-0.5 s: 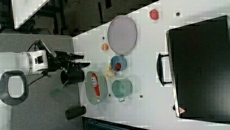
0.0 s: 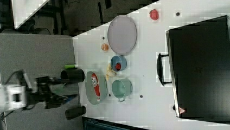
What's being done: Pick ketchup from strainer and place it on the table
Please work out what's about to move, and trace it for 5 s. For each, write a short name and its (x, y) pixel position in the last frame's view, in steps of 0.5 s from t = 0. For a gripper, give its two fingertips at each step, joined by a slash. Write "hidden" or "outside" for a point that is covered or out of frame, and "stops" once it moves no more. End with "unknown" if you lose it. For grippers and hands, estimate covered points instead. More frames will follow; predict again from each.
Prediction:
red ketchup bottle: (96, 86) (96, 86) (96, 86) (96, 86) (96, 86) (95, 86) (94, 86) (92, 85) (90, 85) (83, 82) (76, 79)
black robot gripper: (77, 96)/(71, 81) (74, 95)/(68, 86) (70, 95)/(66, 92) (74, 93)/(71, 93) (87, 90)/(84, 90) (97, 87)/(94, 88) (96, 87)/(93, 87) (95, 87)/(92, 87) (94, 86)/(90, 87) (87, 83)/(83, 84) (81, 79)/(77, 80)

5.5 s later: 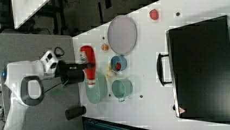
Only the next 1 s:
red ketchup bottle: (89, 65) (108, 70) (127, 76)
black robot gripper: (94, 65)/(88, 67) (113, 71)/(108, 72) (132, 77)/(127, 77)

